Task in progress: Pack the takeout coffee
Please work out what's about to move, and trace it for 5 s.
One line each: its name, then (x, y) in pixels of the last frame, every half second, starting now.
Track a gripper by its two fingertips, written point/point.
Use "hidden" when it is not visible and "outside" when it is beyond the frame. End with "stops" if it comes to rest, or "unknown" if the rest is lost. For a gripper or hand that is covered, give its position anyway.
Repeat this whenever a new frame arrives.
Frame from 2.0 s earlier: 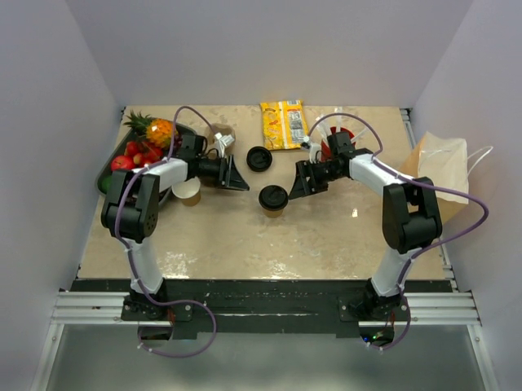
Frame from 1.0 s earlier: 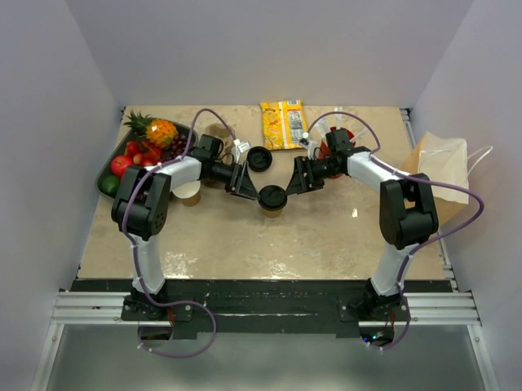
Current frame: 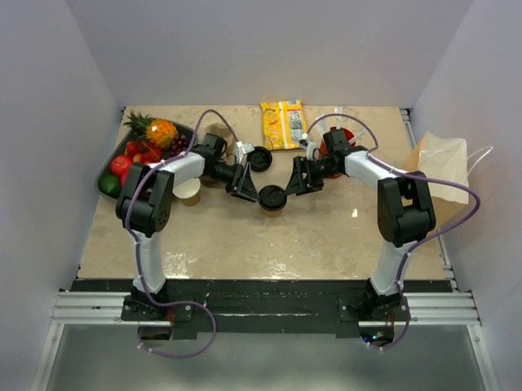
robot's left gripper: (255, 201)/(260, 200) (256, 197)/(261, 199) (249, 176)/(256, 181) (244, 157)/(253, 165) (227, 137)/(239, 145) (208, 156)/(218, 167) (214, 168)/(223, 178) (218, 155)/(228, 163) (216, 135)/(227, 143) (209, 122)/(219, 130) (211, 142)/(224, 148)
robot's right gripper: (285, 195)/(296, 195) (284, 190)/(295, 187) (285, 178)/(297, 172) (283, 161)/(293, 152) (273, 153)/(280, 140) (275, 144)/(282, 133) (331, 114)/(342, 107) (394, 122)/(409, 118) (419, 127)/(443, 123) (412, 129)/(435, 125) (402, 131)/(424, 128)

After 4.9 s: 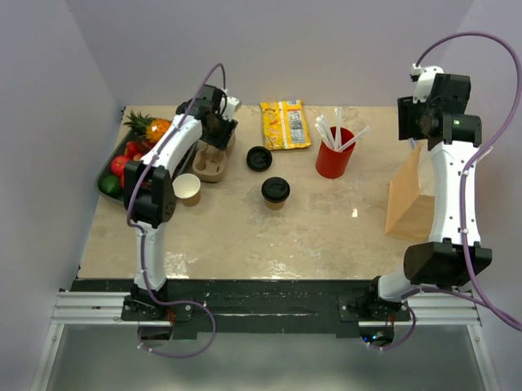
cardboard cup carrier: (215, 152) (215, 152) (215, 152) (215, 152) (215, 152) (215, 147) (218, 140) (222, 162) (229, 208) (235, 217) (237, 217)
robot's left gripper: (212, 143)/(225, 149) (206, 144)/(220, 149) (211, 146)/(222, 150) (210, 146)/(221, 150) (211, 147)/(220, 150) (211, 144)/(220, 147) (214, 137)/(222, 141) (219, 155)/(225, 162) (229, 205)/(232, 214) (237, 212)/(238, 222) (238, 212)/(239, 222)
robot's right gripper: (404, 131)/(426, 128) (400, 131)/(421, 128) (398, 135)/(419, 132) (396, 136)/(417, 133) (395, 136)/(416, 133) (394, 135)/(414, 132) (388, 135)/(407, 132) (399, 127)/(422, 123) (421, 115)/(448, 113) (484, 146)/(520, 145) (468, 166)/(490, 165)

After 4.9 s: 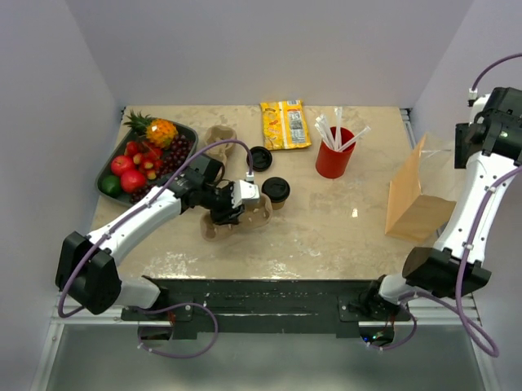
cardboard cup carrier: (237, 217) (238, 216) (247, 190) (257, 158) (270, 151) (298, 172) (335, 196) (358, 211) (333, 194) (309, 177) (308, 177)
brown paper bag: (426, 187) (429, 183) (396, 211) (386, 211) (375, 185) (348, 209) (353, 212) (355, 219) (377, 192) (374, 178) (368, 188)
robot's left gripper: (238, 213)/(239, 222) (239, 212)/(240, 221) (245, 191)/(247, 202) (255, 148)/(258, 160) (267, 144)/(269, 156) (301, 169)/(302, 182) (341, 191)/(341, 207) (358, 207)/(357, 223) (329, 191)/(330, 207) (301, 167)/(305, 181) (304, 174)/(306, 189)
robot's right gripper: (469, 166)/(493, 165) (467, 149)/(468, 149) (429, 175)/(430, 174) (422, 135)/(423, 135) (401, 167)/(402, 167) (380, 194)/(381, 194) (382, 179)/(383, 178) (384, 168)/(385, 168) (409, 140)/(409, 139) (388, 154)/(388, 153) (367, 192)/(368, 192)

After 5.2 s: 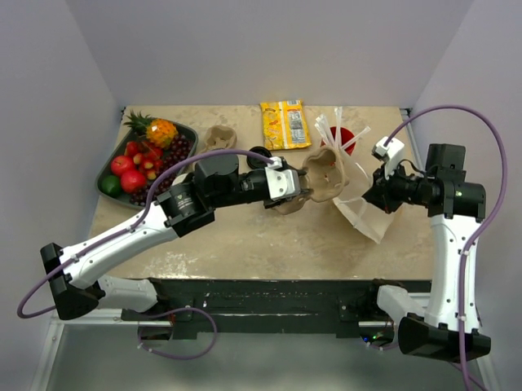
cardboard cup carrier: (311, 180) (328, 182) (338, 193) (347, 200) (354, 203) (359, 192) (354, 205) (352, 211) (354, 212) (350, 214) (348, 214)
brown paper bag: (367, 195) (366, 201) (362, 204) (358, 205) (355, 206) (355, 205) (356, 202) (352, 205) (352, 209) (349, 212) (346, 208)
robot's left gripper: (306, 175)/(309, 189) (323, 177)/(325, 192) (342, 190)/(343, 205) (343, 197)/(343, 211) (350, 190)/(351, 204) (354, 183)/(356, 196) (347, 197)/(349, 209) (346, 204)/(344, 216) (354, 201)/(349, 212) (342, 211)/(335, 221) (343, 207)/(337, 217)
robot's right gripper: (363, 196)/(364, 195) (363, 193)/(363, 193) (367, 180)/(368, 179) (366, 180)/(366, 180) (365, 184)/(366, 183) (364, 187)/(364, 186) (366, 179)/(366, 179) (369, 172)/(369, 172) (364, 177)/(365, 177) (364, 181)/(364, 180) (361, 187)/(362, 187)

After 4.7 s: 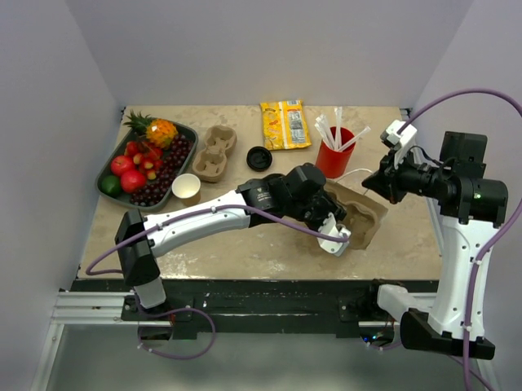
cardboard cup carrier: (348, 215) (348, 213) (344, 206) (341, 202) (341, 203) (342, 202) (344, 202) (346, 203) (348, 205) hidden hidden
brown paper bag: (347, 213) (345, 205) (337, 197) (332, 195) (334, 198) (338, 199) (341, 200) (344, 202) stops
robot's left gripper: (342, 210)/(335, 220) (343, 207)/(337, 216) (339, 197)/(335, 207) (332, 189)/(330, 200) (345, 191)/(343, 202) (349, 189)/(348, 200) (341, 190)/(339, 200) (340, 191)/(338, 201) (342, 186)/(341, 196) (342, 190)/(342, 200) (339, 184)/(341, 202)
robot's right gripper: (364, 181)/(364, 181) (360, 187)/(361, 187) (363, 184)/(363, 184) (365, 179)/(365, 179) (373, 177)/(374, 176) (380, 179)/(381, 179) (375, 178)/(376, 177) (372, 181)/(372, 181) (365, 180)/(365, 180) (361, 179)/(361, 179) (363, 184)/(363, 184)

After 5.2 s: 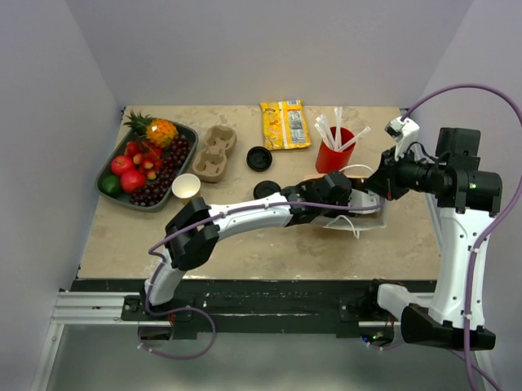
brown paper bag: (346, 202) (344, 206) (344, 202) (344, 193) (345, 189) (344, 190) (346, 206) (347, 223) (346, 229) (344, 236) (341, 238)
robot's left gripper: (340, 183)/(342, 202) (339, 194)/(340, 211) (342, 207)/(343, 221) (358, 151)/(362, 176) (333, 177)/(331, 200) (335, 196)/(335, 196) (348, 182)/(348, 196) (343, 203)/(343, 203) (343, 197)/(343, 197) (330, 218)/(326, 231) (334, 211)/(330, 229)
robot's right gripper: (364, 183)/(364, 183) (365, 183)/(366, 182) (366, 184)/(367, 184) (373, 170)/(373, 170) (372, 165)/(373, 165) (372, 160)/(373, 160) (370, 163)/(375, 161) (367, 164)/(367, 163) (367, 140)/(382, 134) (363, 154)/(379, 147) (362, 161)/(381, 149)

